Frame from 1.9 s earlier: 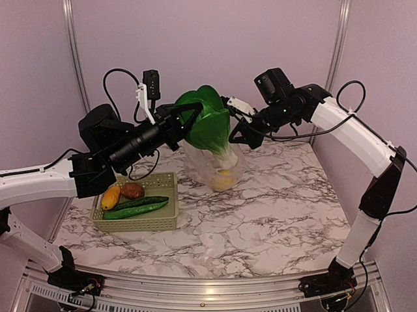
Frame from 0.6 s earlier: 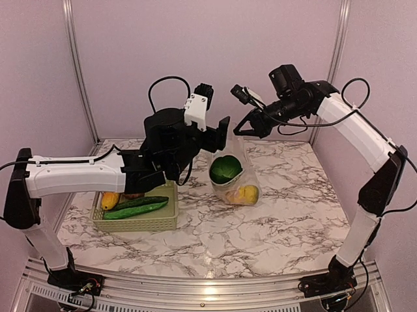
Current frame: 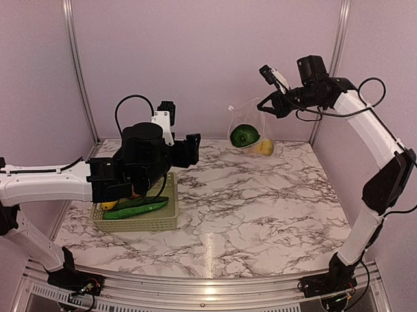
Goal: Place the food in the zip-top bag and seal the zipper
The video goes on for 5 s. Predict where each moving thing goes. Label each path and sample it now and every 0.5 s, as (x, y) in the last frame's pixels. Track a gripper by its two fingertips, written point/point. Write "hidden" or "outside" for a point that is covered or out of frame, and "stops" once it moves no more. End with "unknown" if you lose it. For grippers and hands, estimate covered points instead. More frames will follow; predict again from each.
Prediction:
clear zip-top bag: (251, 129) (239, 166) (238, 167) (240, 145) (260, 152) (254, 167) (249, 175) stops
green bok choy: (246, 136) (227, 173) (226, 176) (236, 158) (257, 163) (246, 178) (240, 186) stops
yellow lemon: (266, 148) (262, 182) (263, 182) (236, 172) (283, 158) (281, 176) (276, 186) stops
yellow-orange fruit: (256, 148) (250, 185) (250, 184) (228, 174) (272, 161) (268, 177) (262, 187) stops
robot's left gripper: (174, 136)/(199, 137) (200, 170)/(212, 166) (209, 178)/(210, 177) (235, 138)/(235, 138) (227, 153)/(236, 150) (179, 166)/(193, 167) (149, 181)/(161, 190) (149, 190)/(157, 198) (155, 193)/(160, 202) (158, 193)/(162, 200) (158, 196)/(160, 199)
robot's right gripper: (257, 108)/(257, 108) (235, 138)/(235, 138) (234, 141)/(234, 141) (266, 105)/(266, 105) (254, 121)/(254, 121) (239, 151)/(239, 151) (243, 149)/(243, 148) (243, 150)/(243, 150) stops

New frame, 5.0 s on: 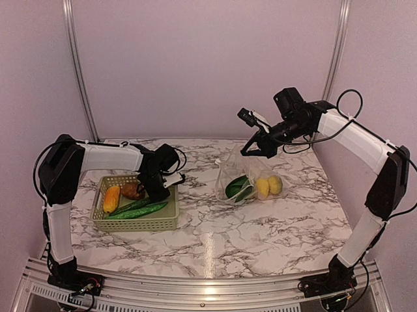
clear zip-top bag: (249, 175) (247, 175) (243, 172) (240, 174) stops
green bok choy: (240, 188) (239, 187) (237, 186) (235, 189) (234, 190) (233, 191) (231, 188) (233, 187) (234, 186) (235, 188) (235, 190)
dark green cucumber: (136, 204) (143, 181) (177, 135) (225, 131) (244, 132) hidden (231, 180) stops
yellow lemon: (275, 185) (272, 186) (265, 190) (259, 192) (256, 193) stops
yellow-orange fruit: (262, 187) (260, 188) (254, 192) (247, 197) (245, 199) (242, 202) (242, 201) (243, 202) stops
robot's left gripper: (158, 196)/(160, 199) (153, 162)/(156, 165) (185, 113)/(189, 117) (228, 110)/(233, 114) (246, 118)/(251, 123) (246, 144)/(252, 149) (229, 125)/(255, 144) (190, 117)/(219, 127) (142, 159)/(162, 169) (145, 194)/(155, 204) (152, 198)/(158, 206)
robot's right gripper: (242, 153)/(242, 153) (245, 151)/(245, 151) (246, 143)/(246, 143) (244, 143)/(244, 143) (244, 143)/(244, 143) (246, 141)/(246, 140) (245, 140)/(245, 140) (243, 140)/(243, 140) (246, 139)/(246, 139) (247, 142)/(247, 142) (248, 144)/(248, 144)

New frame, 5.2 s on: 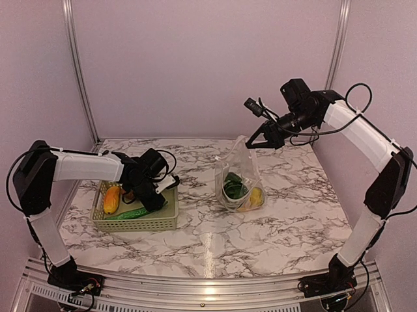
bright green cucumber: (136, 213) (138, 205) (145, 175) (178, 141) (223, 135) (247, 141) (244, 178) (245, 181) stops
robot's left gripper: (156, 202)/(161, 209) (162, 204)/(163, 206) (160, 153)/(162, 155) (179, 108)/(181, 109) (233, 107)/(235, 110) (255, 123)/(257, 126) (255, 147)/(260, 153) (245, 126)/(265, 143) (219, 122)/(239, 124) (220, 158)/(232, 157) (228, 161)/(230, 161)
robot's right gripper: (248, 146)/(248, 146) (248, 147)/(248, 147) (248, 148)/(248, 148) (246, 149)/(246, 149) (246, 149)/(246, 149) (249, 147)/(249, 147) (254, 143)/(254, 143) (256, 141)/(256, 141) (251, 141)/(251, 141) (249, 142)/(249, 142) (251, 145)/(251, 145)

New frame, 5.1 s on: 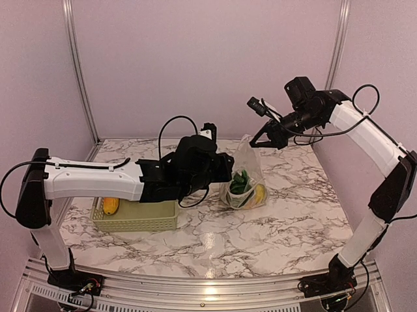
clear zip-top bag: (243, 175) (242, 176) (242, 176) (245, 159) (254, 161) (257, 168) (254, 171) stops
green bok choy: (239, 189) (239, 189) (238, 189) (240, 169) (249, 171) (251, 178) (248, 181) stops
dark green cucumber: (238, 181) (237, 181) (235, 181) (239, 166) (249, 165) stops
bright green cucumber: (246, 185) (245, 187) (244, 189) (250, 165) (257, 166) (258, 173) (255, 176) stops
yellow lemon: (259, 193) (259, 193) (258, 194) (253, 187) (269, 178) (278, 175) stops
yellow-orange fruit: (250, 201) (249, 201) (249, 201) (245, 191) (260, 182) (268, 179) stops
robot's left gripper: (226, 161)/(233, 161) (222, 169)/(234, 167) (224, 167)/(224, 167) (217, 146)/(217, 146) (225, 130)/(238, 126) (185, 138)/(206, 137) (119, 164)/(143, 165) (115, 178)/(140, 178) (118, 187)/(143, 186) (123, 185)/(147, 186) (124, 187)/(147, 191)
robot's right gripper: (251, 145)/(251, 145) (250, 145)/(250, 145) (251, 161)/(253, 158) (262, 144)/(262, 144) (271, 135)/(271, 135) (258, 150)/(258, 150) (256, 156)/(256, 156) stops

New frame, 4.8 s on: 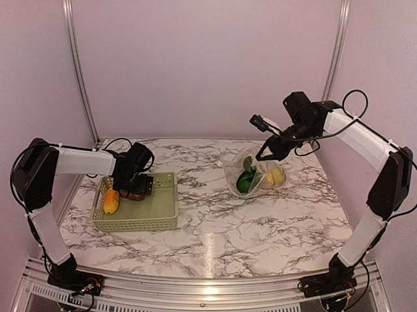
brown potato: (133, 191) (134, 190) (147, 174) (208, 154) (249, 155) (248, 156) (250, 155) hidden (235, 175) (236, 172) (239, 165)
yellow lemon: (278, 176) (278, 176) (278, 176) (277, 177) (276, 179) (274, 183) (274, 186) (275, 188) (277, 186) (275, 188) (270, 190)
yellow-orange fruit: (268, 179) (268, 179) (268, 179) (267, 180) (266, 182) (263, 185) (262, 187) (263, 188) (264, 188) (263, 188) (258, 189)
robot's left gripper: (123, 186)/(147, 189) (124, 187)/(146, 190) (135, 172)/(158, 175) (200, 143)/(221, 147) (243, 150)/(264, 155) (235, 151)/(259, 154) (235, 149)/(259, 152) (228, 144)/(255, 149) (214, 126)/(235, 125) (214, 174)/(225, 172) (225, 169)/(225, 169)
robot's right gripper: (257, 159)/(257, 159) (257, 159)/(257, 159) (256, 159)/(256, 159) (256, 160)/(256, 160) (256, 156)/(256, 156) (260, 152)/(260, 152) (262, 148)/(262, 148) (258, 152)/(258, 152) stops

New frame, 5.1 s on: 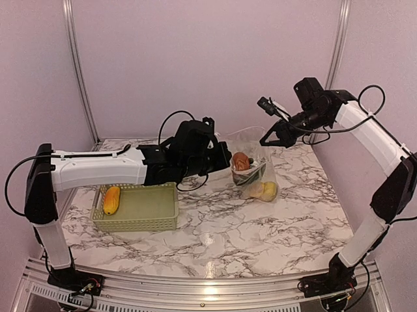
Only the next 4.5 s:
clear zip-top bag: (251, 163) (255, 159) (261, 155) (266, 154) (261, 158) (261, 160) stops
green bok choy: (249, 174) (255, 167) (260, 164) (264, 163) (262, 167) (262, 169) (262, 170) stops
dark green cucumber: (251, 169) (253, 165) (258, 163) (261, 162) (260, 166) (260, 167) stops
bright green cucumber: (259, 173) (269, 165) (274, 163) (278, 159) (276, 163) (275, 165) stops
brown potato: (240, 162) (257, 146) (259, 147) (258, 155) (251, 157) (251, 159) (251, 159) stops
yellow lemon: (268, 190) (263, 197) (274, 187) (279, 188) stops
yellow-orange fruit: (257, 190) (250, 192) (261, 184) (266, 185) stops
robot's left gripper: (230, 156)/(230, 156) (242, 131)/(242, 131) (239, 138)/(239, 138) (230, 137)/(248, 135) (156, 161)/(178, 164) (116, 176)/(137, 177) (111, 185)/(129, 189) (105, 187)/(122, 193) (105, 190)/(121, 197) (108, 189)/(119, 194)
robot's right gripper: (262, 143)/(262, 143) (270, 132)/(270, 132) (274, 131)/(274, 131) (278, 124)/(278, 124) (272, 133)/(272, 133) (273, 137)/(273, 137) (274, 138)/(274, 138) (273, 139)/(273, 138) stops

